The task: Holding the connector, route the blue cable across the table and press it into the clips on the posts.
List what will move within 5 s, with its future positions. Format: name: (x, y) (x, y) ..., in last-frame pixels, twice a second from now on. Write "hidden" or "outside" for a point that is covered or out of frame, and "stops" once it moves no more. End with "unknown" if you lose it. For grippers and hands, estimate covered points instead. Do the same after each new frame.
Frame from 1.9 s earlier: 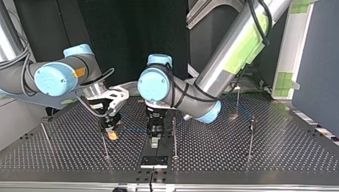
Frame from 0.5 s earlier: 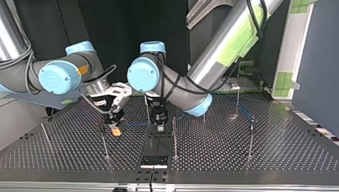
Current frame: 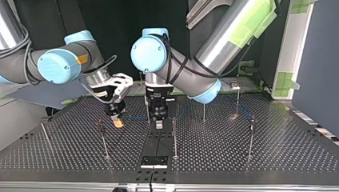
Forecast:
blue cable with connector: (191, 107) (191, 104) (192, 103) (192, 101) (192, 100) (190, 102) (189, 103) (187, 104) (186, 104) stops
robot's left gripper: (160, 127) (159, 117) (162, 105) (165, 92) (164, 86) (156, 91) (157, 97) (160, 105) (164, 115) (164, 113) (161, 108)
robot's right gripper: (122, 119) (124, 111) (122, 102) (127, 92) (130, 86) (126, 89) (123, 91) (118, 96) (116, 104) (113, 108) (114, 108)

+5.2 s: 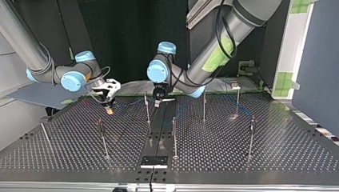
blue cable with connector: (183, 106) (182, 106) (180, 106) (178, 105) stops
robot's left gripper: (158, 103) (150, 93) (134, 86) (134, 85) (134, 87) (132, 98) (123, 103) (126, 87) (123, 86) (125, 90) (124, 96)
robot's right gripper: (113, 108) (110, 105) (100, 107) (92, 107) (89, 107) stops

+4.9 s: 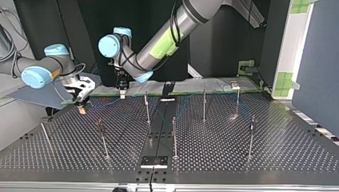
blue cable with connector: (176, 105) (176, 105) (176, 105) (176, 106) (172, 107) (170, 108) stops
robot's left gripper: (123, 95) (126, 105) (125, 106) (124, 106) (118, 110) (116, 110) (119, 115) (115, 113) (118, 123) (126, 133) (124, 132)
robot's right gripper: (87, 108) (87, 108) (87, 108) (86, 109) (75, 119) (70, 122) (71, 123) (64, 125) (65, 125) (69, 125) (71, 125)

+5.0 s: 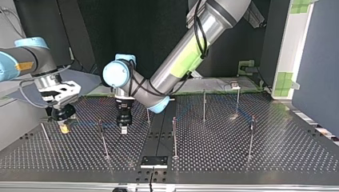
robot's left gripper: (124, 132) (123, 123) (116, 111) (112, 110) (107, 107) (114, 110) (124, 100) (134, 92) (141, 84) (148, 77) (154, 70)

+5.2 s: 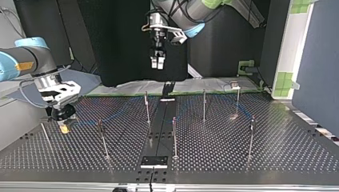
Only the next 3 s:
robot's left gripper: (158, 67) (171, 64) (191, 58) (194, 53) stops

